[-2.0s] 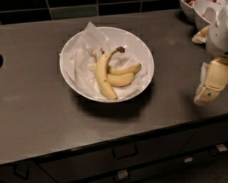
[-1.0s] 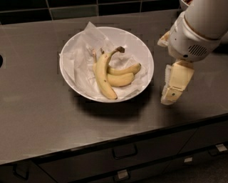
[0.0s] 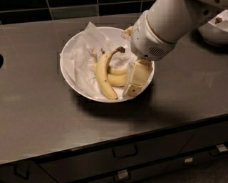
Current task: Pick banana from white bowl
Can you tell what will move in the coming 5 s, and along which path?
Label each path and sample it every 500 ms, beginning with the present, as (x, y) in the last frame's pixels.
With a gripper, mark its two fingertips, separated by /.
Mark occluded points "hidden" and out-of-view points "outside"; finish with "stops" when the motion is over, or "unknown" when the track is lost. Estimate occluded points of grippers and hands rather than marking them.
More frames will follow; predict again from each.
robot gripper: (126, 97)/(122, 35) (122, 89)/(108, 24) (121, 89)/(109, 25) (115, 88)/(115, 31) (110, 87)/(121, 37) (105, 85)/(126, 41) (98, 82)/(125, 43) (90, 78)/(122, 45) (82, 74)/(120, 47) (76, 70)/(117, 49) (75, 67)/(116, 52)

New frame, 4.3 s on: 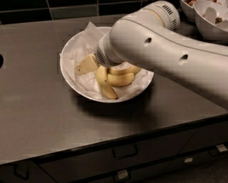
robot gripper: (77, 71)/(118, 48) (76, 68)/(117, 51) (74, 65)/(116, 54) (84, 67)/(123, 56) (93, 70)/(130, 58) (93, 71)/(132, 59) (92, 70)/(131, 58) (91, 70)/(129, 58) (91, 70)/(127, 59) (91, 70)/(125, 59) (92, 69)/(121, 60)

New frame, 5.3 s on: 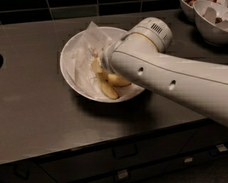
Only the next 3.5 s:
yellow banana with dark stem: (105, 73) (107, 71) (108, 69) (110, 63) (112, 57) (113, 51) (112, 44) (114, 38)
robot gripper: (93, 68)/(117, 61) (95, 67)/(112, 62) (95, 67)/(109, 62) (98, 60)/(111, 54) (100, 54)/(113, 47) (103, 48)/(115, 41) (107, 46)/(115, 37) (110, 42)/(117, 33)

